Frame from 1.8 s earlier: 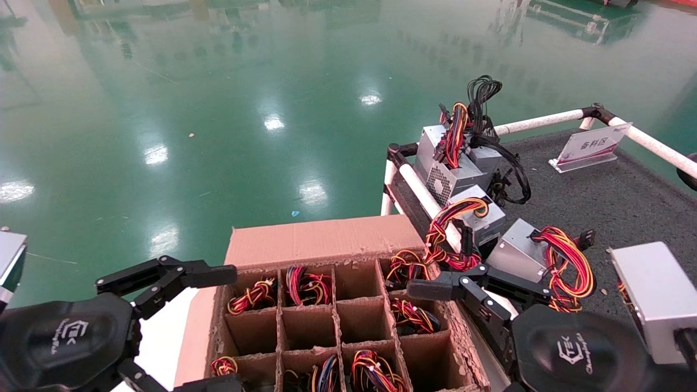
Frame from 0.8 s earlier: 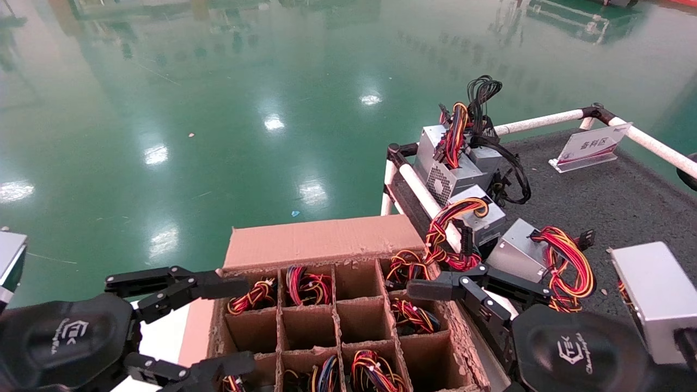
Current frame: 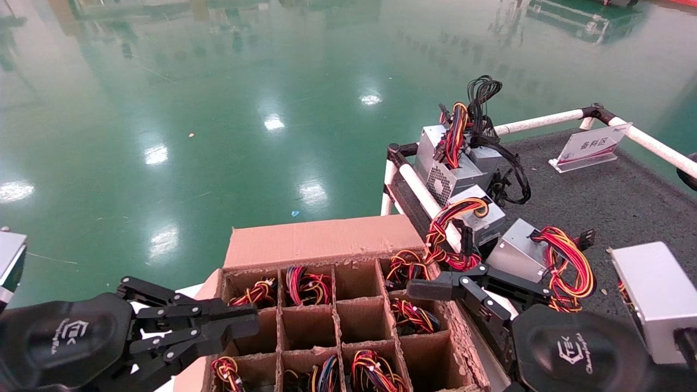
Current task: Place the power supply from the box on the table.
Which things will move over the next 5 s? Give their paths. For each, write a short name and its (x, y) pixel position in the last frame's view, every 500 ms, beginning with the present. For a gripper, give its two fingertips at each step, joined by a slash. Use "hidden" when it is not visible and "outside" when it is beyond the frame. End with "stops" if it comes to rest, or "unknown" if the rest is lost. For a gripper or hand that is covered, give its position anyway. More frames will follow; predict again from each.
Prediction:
left gripper: (256, 315)/(258, 326) (255, 307)/(258, 332) (253, 298)/(256, 342) (244, 286)/(248, 363) (235, 274)/(240, 383) stops
right gripper: (408, 289)/(409, 391) (405, 271)/(391, 354) (402, 256)/(377, 319) (405, 253)/(381, 297) (407, 250)/(384, 274) (416, 261)/(390, 290) (414, 262)/(389, 290) (416, 267)/(393, 295) (412, 265)/(397, 283) (401, 266)/(399, 271) (398, 225)/(396, 231)

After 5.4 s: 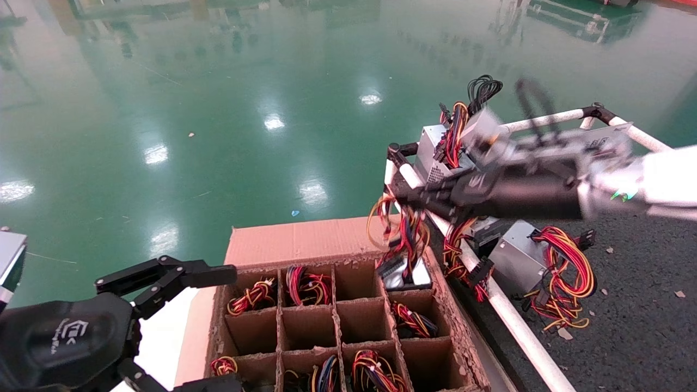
gray power supply with colored cables: (403, 267) (494, 181) (584, 94) (578, 108) (562, 142) (554, 152) (525, 166) (510, 180) (516, 185) stops
right gripper: (396, 193)/(394, 198) (490, 112)/(488, 116) (583, 32)/(581, 33) (623, 0)/(621, 0) (601, 7)/(599, 10) (566, 28)/(563, 33) (533, 54)/(531, 58) (515, 80)/(513, 84) (519, 92)/(516, 96) (526, 93)/(515, 97) (538, 92)/(509, 98)

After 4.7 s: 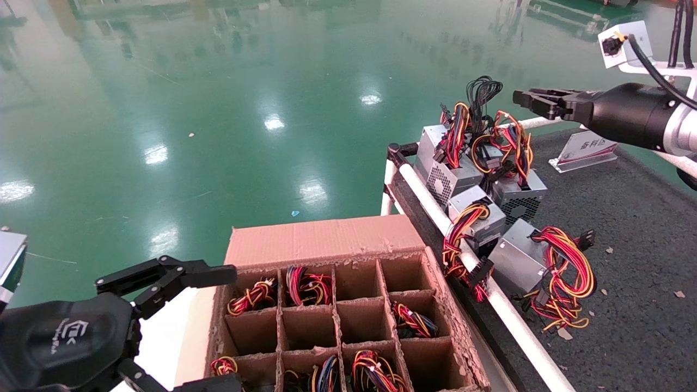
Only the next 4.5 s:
right gripper: (529, 93)/(514, 97) (543, 91)/(506, 99) (526, 101)/(485, 114) (497, 121)/(458, 144) (460, 165)/(429, 215) (417, 264)/(411, 360) (408, 291)/(408, 391) stops

